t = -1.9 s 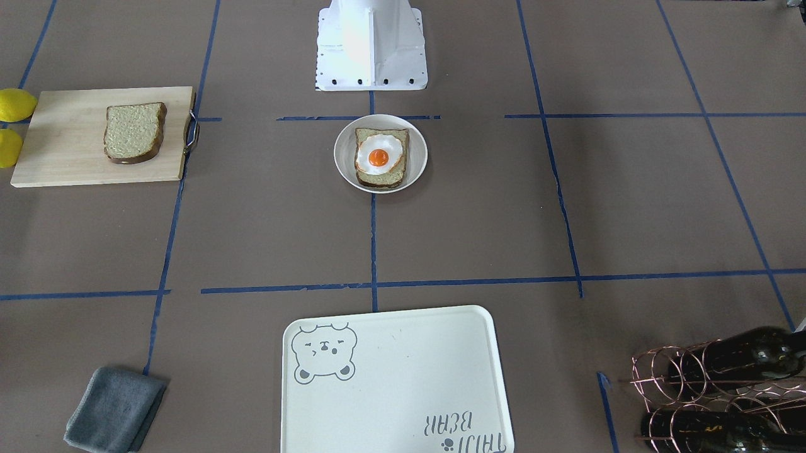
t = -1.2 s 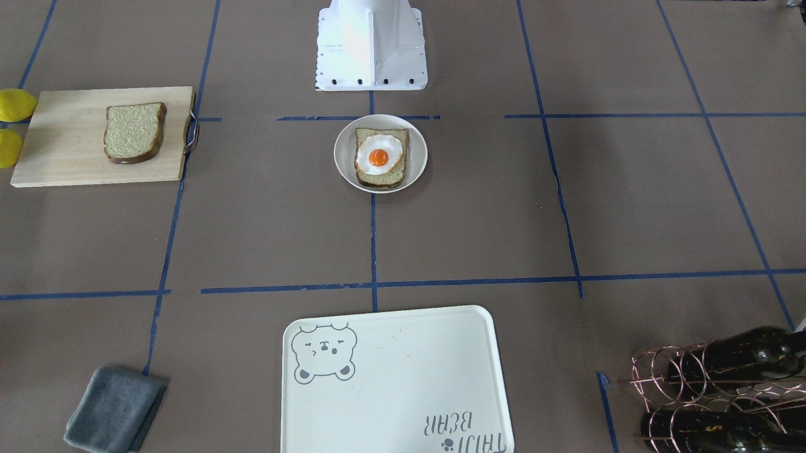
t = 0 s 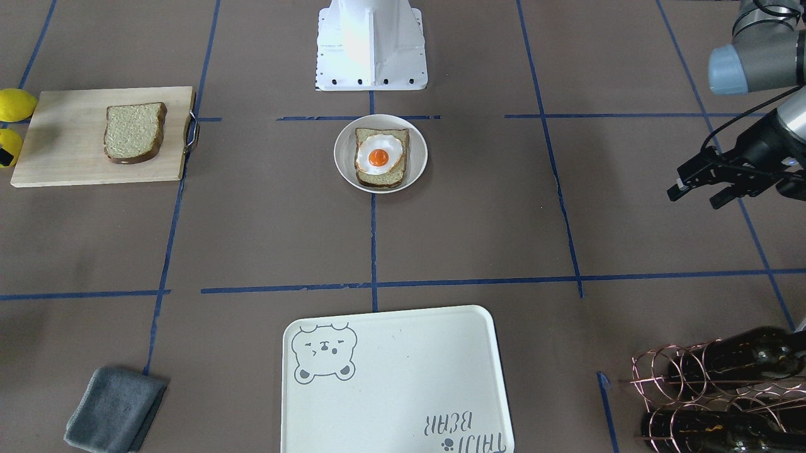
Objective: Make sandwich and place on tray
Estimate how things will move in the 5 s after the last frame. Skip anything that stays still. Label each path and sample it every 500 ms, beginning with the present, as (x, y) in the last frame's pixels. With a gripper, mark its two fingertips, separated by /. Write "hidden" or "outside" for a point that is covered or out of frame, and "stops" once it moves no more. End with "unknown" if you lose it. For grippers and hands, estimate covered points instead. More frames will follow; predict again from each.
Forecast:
plain bread slice with brown crust: (135, 132) (135, 132) (135, 132) (135, 132) (135, 132) (135, 131) (136, 131) (143, 128) (155, 127) (167, 125) (233, 128)
robot's left gripper: (712, 205)/(672, 197) (644, 207)/(607, 202) (634, 209)/(596, 204) (635, 210)/(596, 205) (635, 210)/(596, 204) (636, 210)/(597, 204) (636, 208)/(598, 201) (636, 208)/(597, 201) (629, 209)/(590, 204) (563, 199)/(525, 196) (516, 189)/(479, 187)
robot's right gripper: (7, 163)/outside (66, 130)/(26, 135) (110, 130)/(72, 135) (127, 131)/(92, 135) (125, 131)/(93, 135) (120, 133)/(103, 135) (112, 130)/(110, 130) (118, 126)/(117, 126) (121, 118)/(120, 118) (137, 118)/(136, 119) (192, 131)/(192, 132)

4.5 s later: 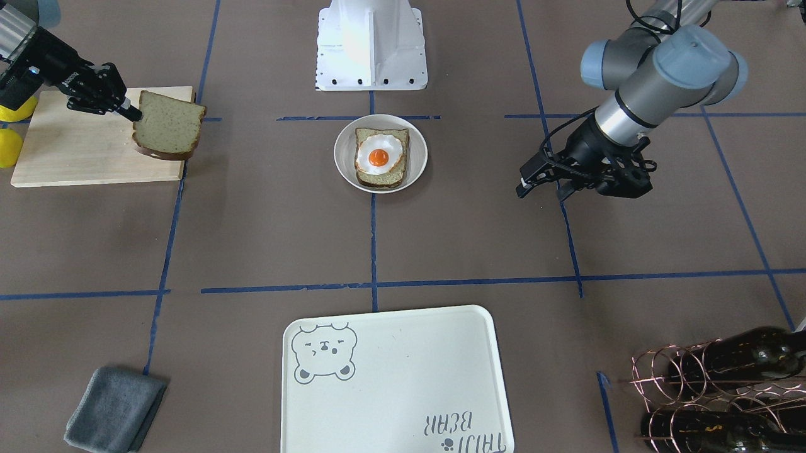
plain bread slice with brown crust: (167, 125) (236, 128) (305, 132) (369, 137) (376, 145) (382, 154) stops
robot's left gripper: (560, 199)/(522, 195) (514, 189)/(477, 186) (503, 185)/(467, 183) (503, 185)/(466, 182) (503, 185)/(466, 183) (498, 185)/(462, 183) (474, 174)/(437, 171) (440, 160)/(417, 158) (430, 159)/(418, 158) (422, 153)/(412, 153) (419, 154)/(414, 153)
robot's right gripper: (139, 119)/(138, 119) (196, 132)/(195, 133) (275, 142)/(275, 143) (348, 131)/(347, 131) (358, 137)/(357, 138) (363, 144)/(362, 145) (369, 143)/(344, 155) (351, 144)/(316, 161) (339, 139)/(301, 155) (328, 137)/(289, 153) (323, 138)/(284, 154)

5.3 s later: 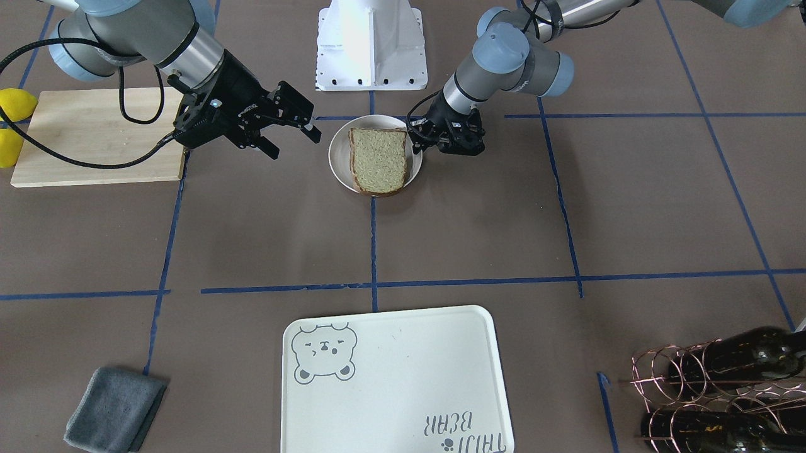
plain bread slice with brown crust: (379, 160) (376, 196) (372, 232) (371, 271) (402, 335) (420, 378) (411, 379) (401, 380) stops
round white plate: (375, 155) (370, 188) (365, 222) (362, 258) (389, 324) (404, 368) (394, 369) (385, 369) stops
square bread slice: (377, 159) (371, 190) (364, 222) (361, 257) (385, 320) (398, 363) (389, 364) (379, 365) stops
robot's left gripper: (416, 152)/(414, 152) (414, 149)/(413, 149) (414, 181)/(413, 181) (407, 233)/(405, 234) (422, 295)/(420, 296) (439, 332)/(438, 333) (431, 339)/(430, 341) (415, 326)/(411, 329) (428, 328)/(416, 338) (462, 301)/(448, 310) (528, 233)/(494, 241)
robot's right gripper: (318, 140)/(279, 156) (269, 153)/(231, 166) (213, 169)/(172, 181) (148, 189)/(98, 200) (87, 190)/(31, 203) (41, 182)/outside (27, 178)/outside (27, 179)/outside (25, 180)/outside (16, 178)/outside outside

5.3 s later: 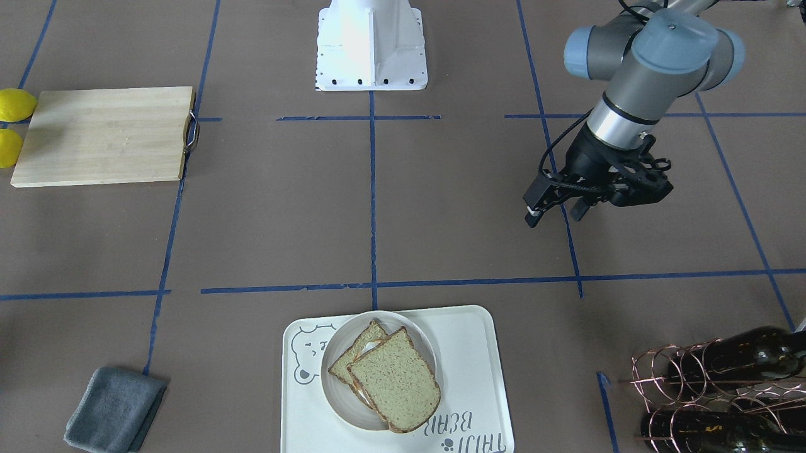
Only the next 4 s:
robot's left gripper: (571, 220)/(530, 225) (699, 211)/(647, 212) (801, 185)/(749, 179) outside/(803, 159) outside stops

